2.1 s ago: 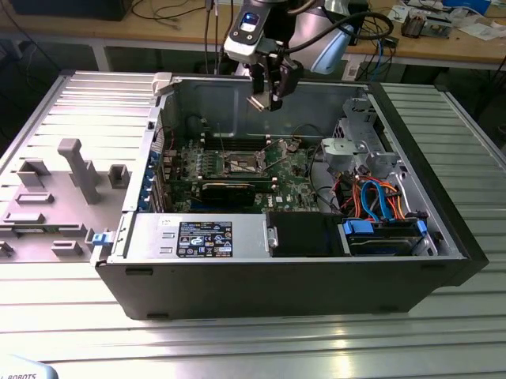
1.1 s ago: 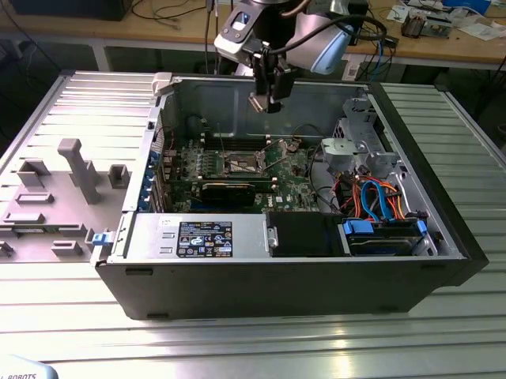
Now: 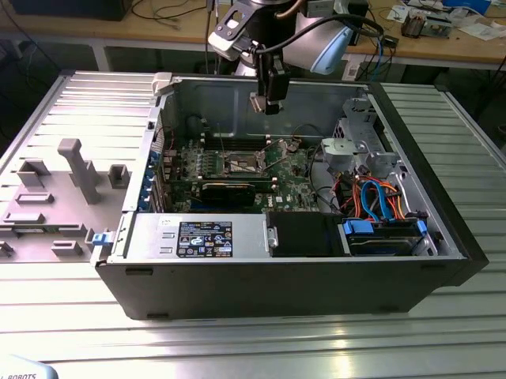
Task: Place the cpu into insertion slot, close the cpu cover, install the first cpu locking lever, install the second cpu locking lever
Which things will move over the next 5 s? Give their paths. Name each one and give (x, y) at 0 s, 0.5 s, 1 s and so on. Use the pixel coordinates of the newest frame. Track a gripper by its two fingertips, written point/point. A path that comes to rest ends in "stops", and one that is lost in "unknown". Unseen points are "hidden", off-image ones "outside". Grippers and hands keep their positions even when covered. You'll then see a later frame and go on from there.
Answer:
silver cpu chip: (266, 103) (266, 103) (266, 103) (266, 103) (264, 104) (262, 105) (262, 105) (261, 106) (259, 108) (256, 111) (254, 112)
gripper: (270, 112)/(264, 97) (270, 112)/(264, 97) (270, 112)/(264, 98) (270, 113)/(265, 98) (267, 113)/(264, 98) (263, 113)/(260, 98) (263, 113)/(260, 98) (263, 113)/(260, 98) (262, 116)/(259, 101) (255, 119)/(252, 104) (254, 120)/(253, 106)

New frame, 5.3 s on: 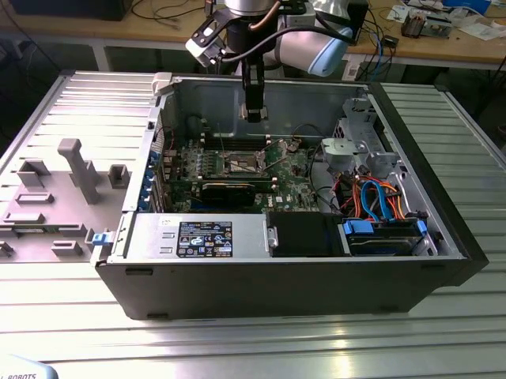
silver cpu chip: (254, 112) (254, 112) (254, 112) (252, 118) (251, 121) (251, 122) (251, 122) (251, 122) (250, 123) (250, 126) (250, 128)
gripper: (253, 120)/(252, 106) (253, 120)/(252, 106) (253, 120)/(252, 106) (251, 126)/(250, 111) (250, 129)/(249, 114) (250, 129)/(249, 114) (250, 129)/(249, 114) (250, 129)/(249, 114) (250, 130)/(249, 115) (250, 136)/(249, 121) (250, 138)/(249, 123)

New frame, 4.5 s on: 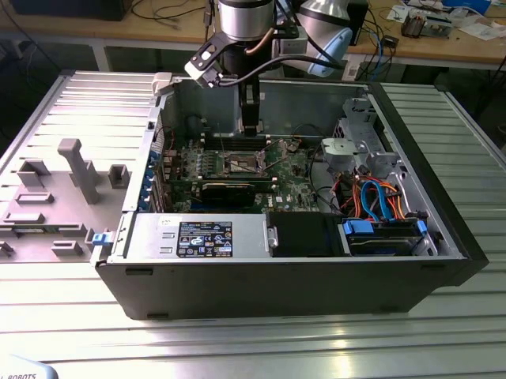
silver cpu chip: (250, 126) (250, 128) (250, 130) (249, 133) (249, 137) (248, 140) (248, 141) (248, 143) (248, 145) stops
gripper: (250, 136)/(249, 121) (250, 138)/(249, 123) (250, 138)/(249, 123) (250, 138)/(249, 123) (249, 145)/(248, 130) (249, 151)/(248, 136) (248, 153)/(247, 137) stops

